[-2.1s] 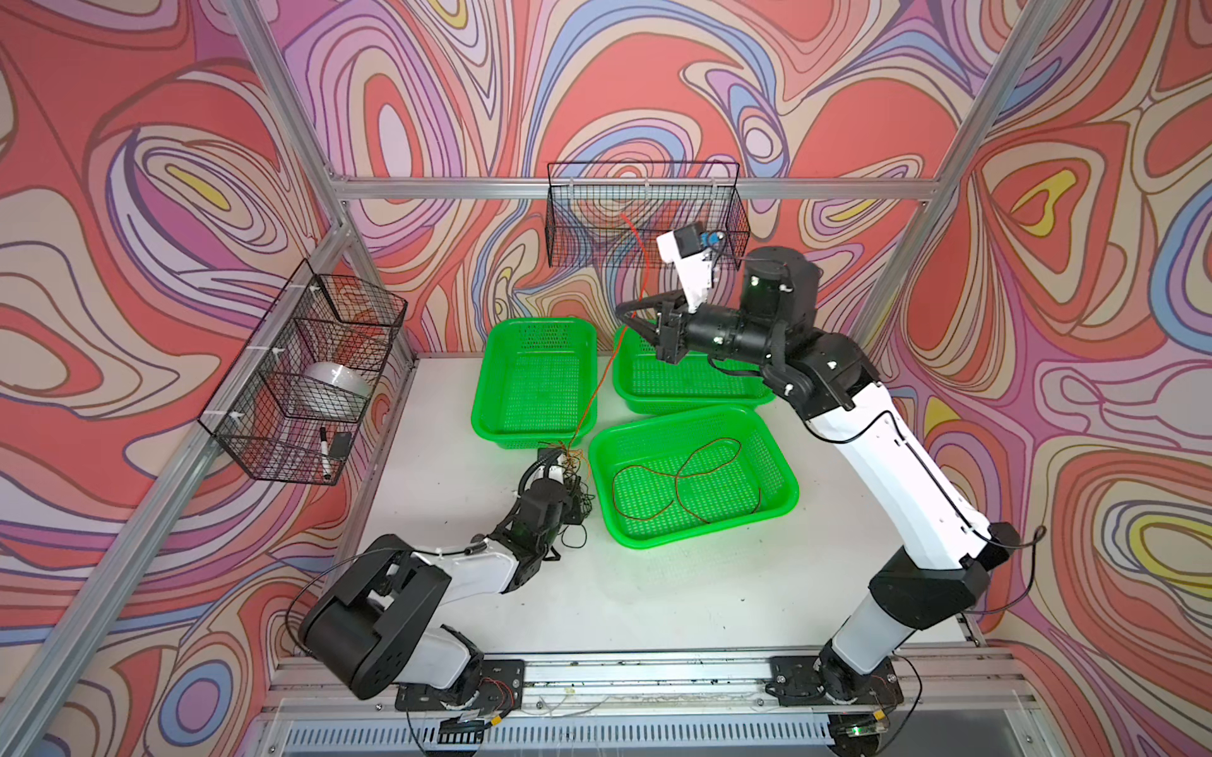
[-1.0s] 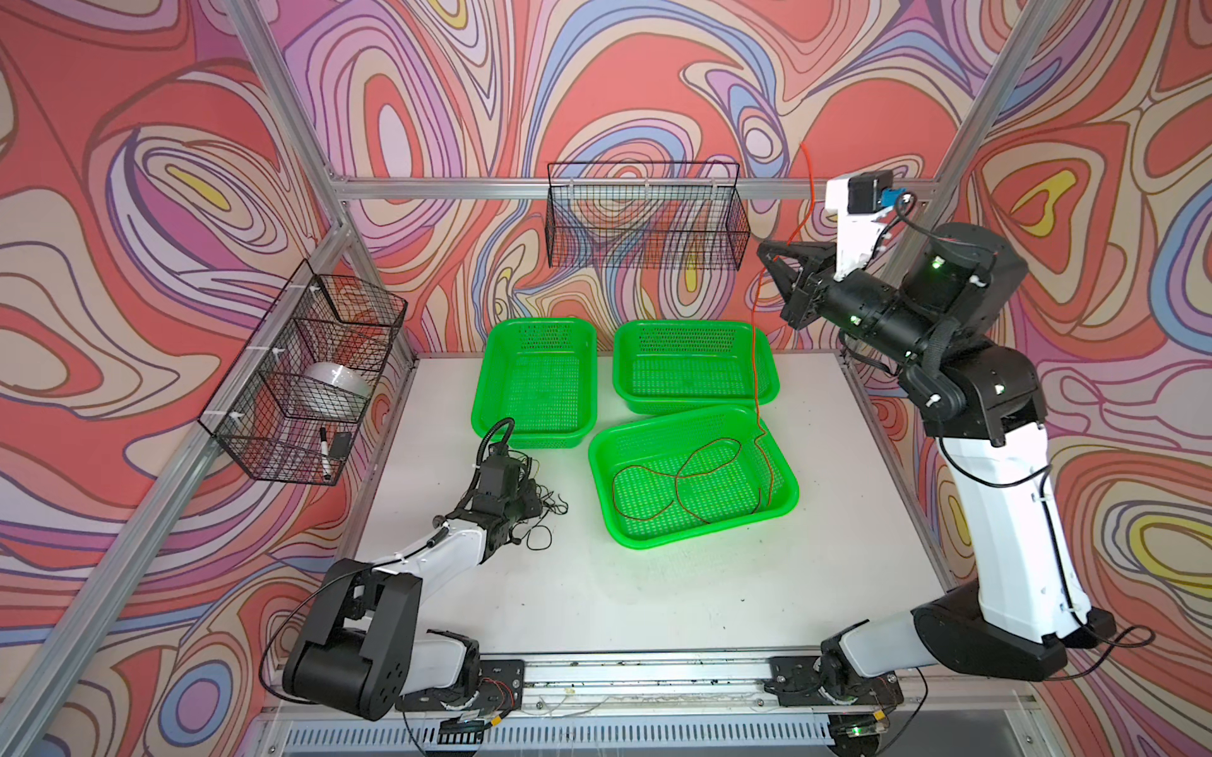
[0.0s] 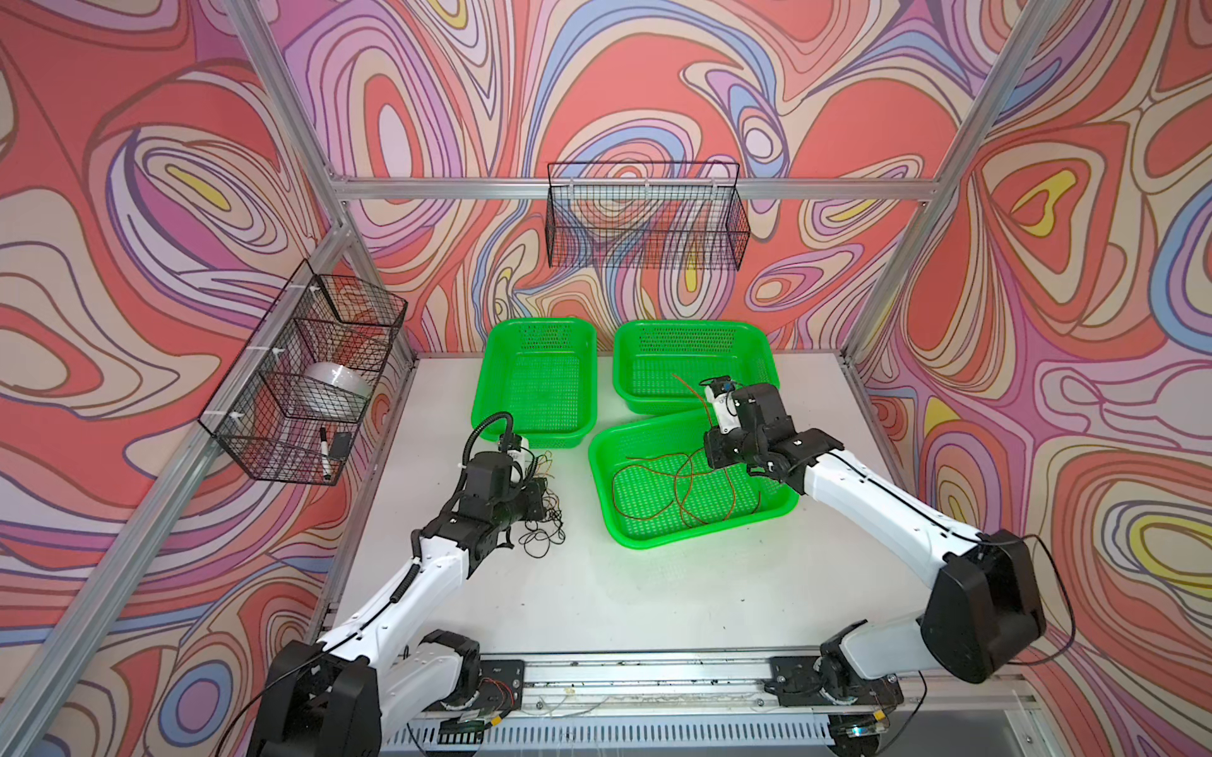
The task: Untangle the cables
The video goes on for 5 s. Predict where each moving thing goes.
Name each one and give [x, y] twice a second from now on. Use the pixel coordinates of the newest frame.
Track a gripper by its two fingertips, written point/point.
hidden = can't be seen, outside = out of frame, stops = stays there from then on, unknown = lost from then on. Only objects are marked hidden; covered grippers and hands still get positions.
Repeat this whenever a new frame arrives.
green plastic basket: [693, 475] [693, 475] [693, 475] [691, 475] [686, 475] [714, 472] [750, 469] stops
red cable: [699, 460] [688, 479] [686, 483] [684, 483] [680, 484] [708, 482] [740, 481] stops
looped red cable: [676, 481] [676, 481] [676, 481] [674, 481] [670, 481] [697, 479] [731, 479] stops
black cable bundle: [538, 522] [543, 525] [547, 525] [546, 518] [542, 513] [552, 518] [576, 530] [589, 528] stops
orange cable: [542, 494] [548, 494] [554, 492] [553, 487] [547, 483] [559, 488] [585, 500] [598, 505] stops
orange cable: [543, 502] [550, 503] [556, 501] [555, 496] [549, 492] [560, 497] [585, 509] [600, 513] stops
robot's left gripper: [543, 486]/[544, 486] [550, 484]/[551, 484] [559, 479]/[560, 479] [547, 474]/[549, 474] [546, 472]/[547, 473] [555, 477]/[556, 477] [593, 492]/[594, 493] [603, 462]/[638, 475] [574, 467]/[621, 480] [578, 474]/[618, 480] [588, 469]/[624, 476]
robot's right gripper: [705, 440]/[705, 440] [702, 468]/[716, 461] [647, 466]/[663, 452] [595, 469]/[614, 458] [580, 452]/[606, 445] [595, 466]/[619, 462] [650, 437]/[675, 435] [654, 417]/[681, 409] [651, 412]/[676, 405] [649, 445]/[670, 438] [625, 484]/[639, 467]

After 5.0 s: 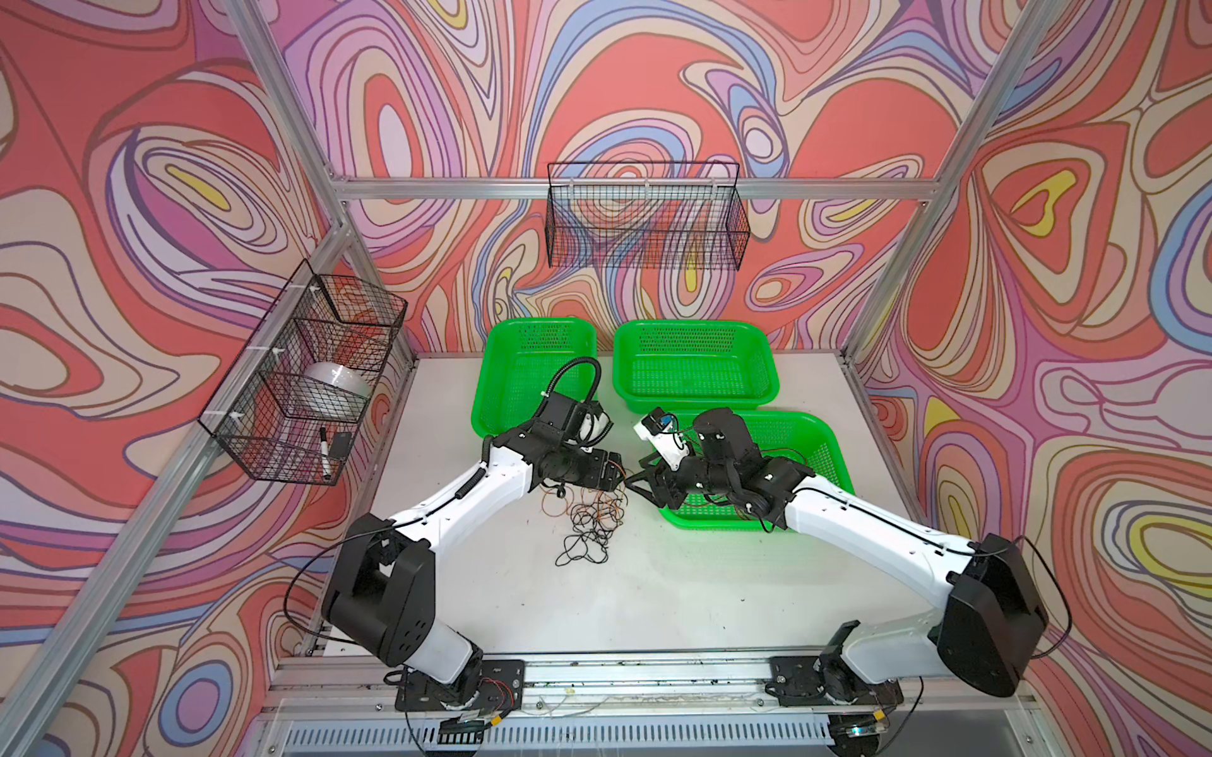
orange cable: [595, 503] [595, 503] [599, 496] [599, 495] [597, 497] [597, 498] [596, 497] [595, 494] [597, 483] [598, 475] [608, 467]
robot's left gripper: [588, 469]/[624, 476] [585, 477]/[622, 485] [562, 472]/[608, 483] [518, 488]/[561, 481] [527, 486]/[555, 476] [533, 477]/[548, 471] [546, 466]/[546, 466] [549, 437]/[550, 436] [568, 367]/[569, 367] [592, 362]/[594, 362] [538, 390]/[590, 399]
robot's right gripper: [625, 484]/[639, 467] [626, 464]/[626, 464] [642, 459]/[642, 459] [637, 461]/[655, 452] [641, 449]/[658, 439] [645, 449]/[661, 440] [645, 449]/[661, 440] [629, 455]/[645, 443] [580, 438]/[596, 418] [573, 417]/[573, 417] [605, 363]/[605, 363]

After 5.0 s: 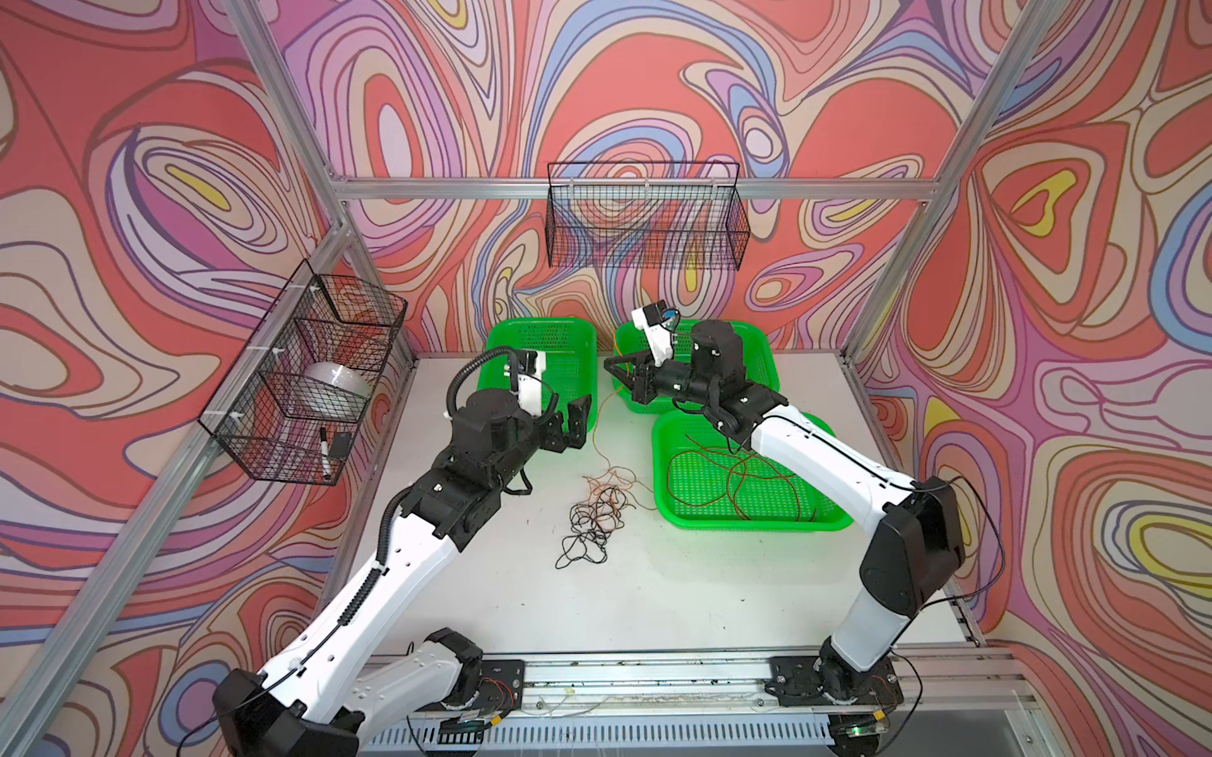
black cable bundle: [587, 532] [587, 532] [588, 530] [592, 520] [596, 511] [598, 507] [594, 521] stops
orange cable: [608, 467] [614, 450] [616, 442] [618, 427] [611, 417] [617, 390] [606, 382] [606, 380] [597, 399] [604, 396] [617, 399]
robot's left gripper: [538, 389]/[590, 399] [588, 442]/[625, 457] [622, 429]/[623, 429] [622, 378]/[624, 378] [620, 365]/[621, 365] [624, 335]/[625, 335] [620, 287]/[621, 288] [619, 296]/[620, 296] [573, 318]/[574, 319] [555, 372]/[562, 374] [593, 399]/[617, 415]
robot's right gripper: [605, 363]/[605, 363] [607, 334]/[607, 334] [623, 329]/[623, 329] [634, 382]/[651, 371] [613, 450]/[627, 433] [577, 462]/[586, 452] [581, 486]/[594, 475] [587, 454]/[599, 441] [599, 433]/[599, 433] [625, 362]/[625, 362] [622, 332]/[622, 332]

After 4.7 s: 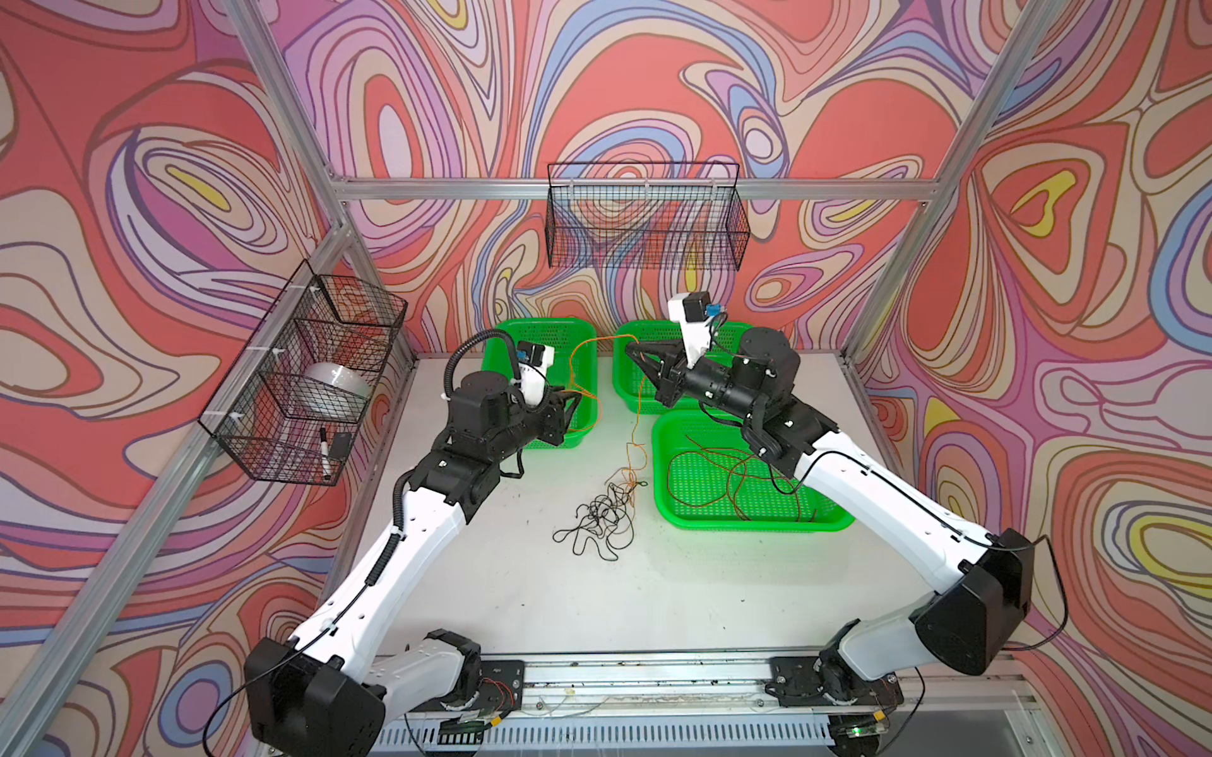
orange cable: [610, 394] [621, 401] [631, 409] [634, 408] [633, 403] [634, 387] [636, 368] [612, 377] [577, 383] [546, 381] [536, 397]
robot's left gripper: [566, 389]/[581, 394] [607, 397]/[634, 420] [598, 397]/[631, 421] [593, 418]/[630, 454] [638, 391]/[647, 399] [638, 361]/[638, 362] [639, 348]/[640, 349] [590, 327]/[591, 327] [546, 319]/[546, 319] [545, 334]/[546, 334] [520, 367]/[558, 365]
robot's right gripper: [626, 347]/[626, 347] [618, 339]/[618, 339] [620, 343]/[620, 343] [616, 349]/[616, 349] [613, 349]/[614, 349] [641, 374]/[657, 367] [601, 444]/[613, 436] [637, 424]/[657, 416] [659, 428]/[683, 420] [659, 437]/[680, 430] [612, 473]/[627, 461]

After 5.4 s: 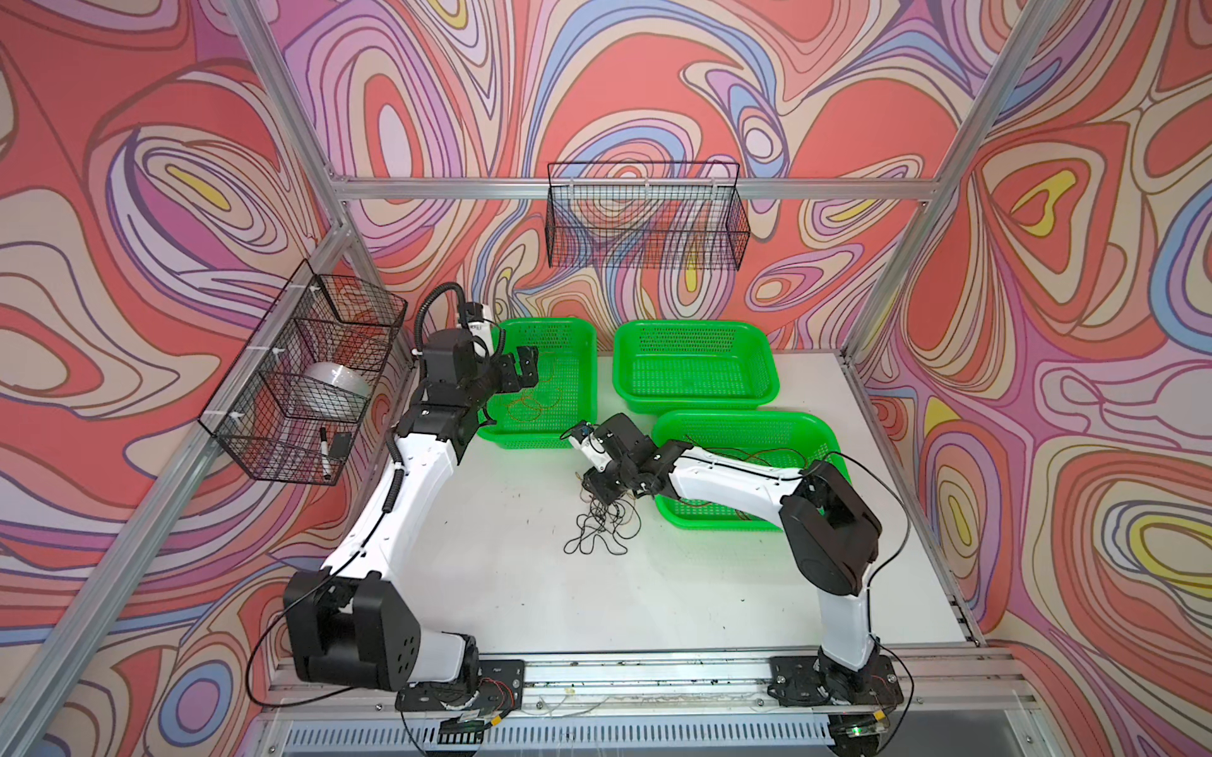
black cable bundle: [602, 520] [602, 520] [597, 519] [571, 512] [562, 507] stops
orange cable: [606, 488] [606, 487] [600, 479] [571, 441] [581, 422] [581, 420] [573, 405] [568, 390] [566, 382] [594, 415] [574, 378]
robot's left gripper: [489, 354]/[536, 350] [474, 392]/[524, 388] [480, 429]/[529, 430] [529, 424]/[564, 439] [551, 420]/[579, 437] [569, 407]/[587, 418] [569, 405]/[572, 407] [557, 408]/[558, 408] [555, 375]/[556, 375] [576, 376]/[576, 377] [570, 347]/[571, 347]
robot's right gripper: [584, 486]/[595, 476] [576, 483]/[577, 482] [563, 438]/[563, 438] [551, 396]/[551, 396] [559, 377]/[559, 377] [565, 382]/[565, 382] [571, 370]/[571, 370] [585, 359]/[585, 359] [607, 377]/[607, 377] [596, 376]/[614, 364] [610, 379]/[618, 375]

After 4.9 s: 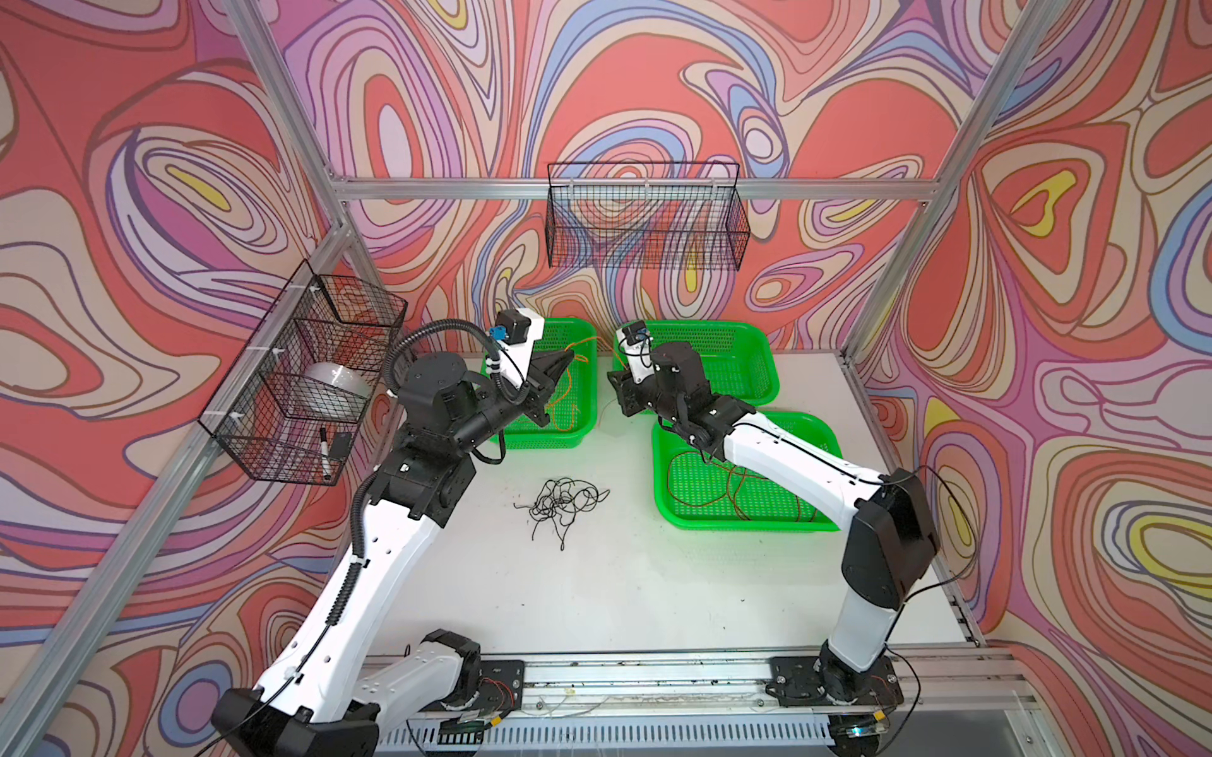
black cable bundle: [562, 507] [562, 507] [562, 507] [562, 507] [562, 507] [562, 507] [562, 507] [562, 507] [562, 507] [565, 504] [584, 482]
orange cable: [574, 378] [562, 375] [538, 377] [538, 381] [534, 382] [534, 381] [532, 394] stops
robot's left gripper: [571, 352]/[572, 353] [551, 320]/[552, 320] [527, 318]/[528, 319] [525, 350]/[526, 350] [516, 348]/[518, 348] [523, 368]/[524, 368] [506, 361]/[545, 361] [497, 377]/[542, 383] [511, 401]/[558, 414] [513, 419]/[555, 435] [552, 434]/[575, 451]
robot's right gripper: [609, 375]/[622, 369] [597, 366]/[597, 366] [565, 366]/[567, 364] [555, 361]/[555, 361] [537, 364]/[537, 364] [548, 376]/[567, 363] [577, 371]/[602, 354] [592, 478]/[606, 469] [591, 504]/[600, 501] [598, 484]/[598, 484] [593, 428]/[593, 428]

